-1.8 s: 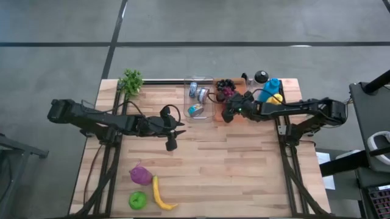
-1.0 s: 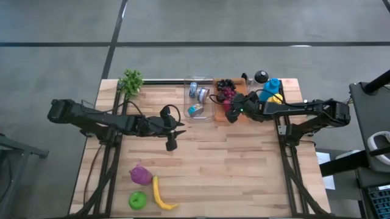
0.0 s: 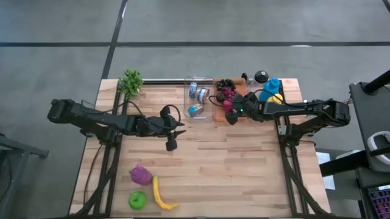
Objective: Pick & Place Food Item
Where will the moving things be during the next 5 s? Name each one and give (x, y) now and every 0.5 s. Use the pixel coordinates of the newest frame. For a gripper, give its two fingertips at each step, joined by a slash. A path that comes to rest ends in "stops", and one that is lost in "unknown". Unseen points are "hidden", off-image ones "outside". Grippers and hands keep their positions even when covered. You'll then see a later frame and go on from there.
robot's left gripper: (184, 125)/(186, 131) (184, 125)/(186, 131) (184, 125)/(186, 131) (184, 125)/(186, 131) (184, 125)/(186, 131) (184, 125)/(186, 131) (184, 132)/(185, 138) (181, 140)/(181, 147) (173, 141)/(173, 147) (163, 138)/(163, 144) (152, 130)/(153, 136)
robot's right gripper: (228, 108)/(236, 101) (228, 106)/(237, 99) (228, 107)/(235, 100) (226, 109)/(231, 103) (224, 113)/(229, 106) (221, 120)/(225, 112) (219, 130)/(222, 122) (219, 131)/(221, 125) (219, 131)/(221, 126) stops

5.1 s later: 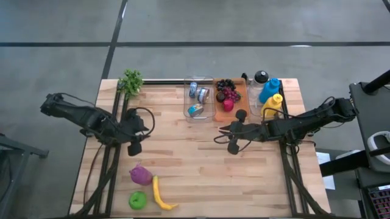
robot's left gripper: (149, 130)/(150, 136) (139, 130)/(141, 135) (136, 141)/(138, 146) (125, 153)/(129, 157) (121, 161)/(126, 164) (123, 169)/(128, 172) (125, 169)/(130, 172) (123, 164)/(128, 167) (119, 155)/(124, 157) (121, 156)/(126, 159) (122, 158)/(127, 161)

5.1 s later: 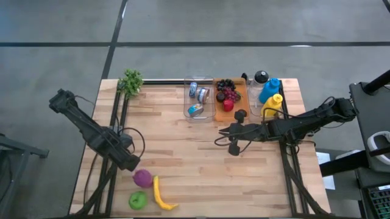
robot's left gripper: (123, 159)/(127, 161) (121, 157)/(126, 160) (117, 158)/(122, 160) (122, 166)/(127, 167) (127, 169)/(132, 170) (134, 167)/(138, 167) (136, 167)/(140, 168) (139, 167)/(143, 167) (132, 170)/(137, 170) (136, 172)/(140, 172) (132, 167)/(136, 168)

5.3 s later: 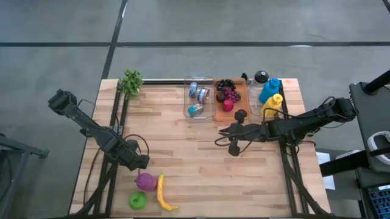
robot's left gripper: (134, 165)/(138, 165) (131, 171)/(135, 172) (136, 175)/(139, 176) (136, 173)/(140, 175) (136, 175)/(140, 176) (142, 170)/(146, 170) (142, 165)/(146, 167) (139, 164)/(141, 167) (132, 161)/(134, 165) (127, 166)/(129, 171) (131, 172)/(132, 177)

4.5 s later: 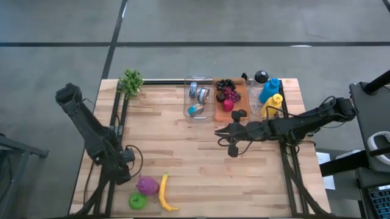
purple beet: (148, 186) (148, 186) (149, 186) (152, 185) (158, 184) (163, 182) (167, 180) (168, 180) (171, 179) (177, 178) (188, 175)
yellow banana: (164, 195) (164, 195) (165, 195) (166, 195) (170, 196) (173, 196) (174, 196) (174, 196) (174, 197) (176, 197) (177, 198)
robot's left gripper: (127, 166)/(129, 171) (131, 172)/(132, 177) (139, 180)/(138, 185) (144, 181)/(143, 186) (148, 186)/(147, 191) (157, 178)/(157, 183) (160, 173)/(161, 178) (158, 180)/(158, 185) (162, 175)/(163, 180) (170, 179)/(170, 184) (180, 175)/(180, 180)

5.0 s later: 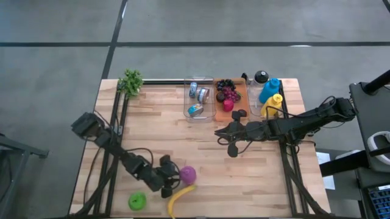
purple beet: (188, 175) (191, 173) (199, 172) (213, 172) (217, 172) stops
robot's left gripper: (180, 175)/(180, 180) (184, 174)/(184, 179) (191, 175)/(191, 179) (203, 172)/(204, 177) (207, 168)/(207, 173) (207, 166)/(208, 171) stops
robot's right gripper: (215, 133)/(215, 132) (215, 137)/(215, 135) (215, 139)/(215, 138) (217, 148)/(217, 147) (223, 160)/(223, 159) (226, 165)/(225, 164) (224, 169)/(220, 162) (221, 172)/(216, 164) (217, 174)/(214, 168) stops

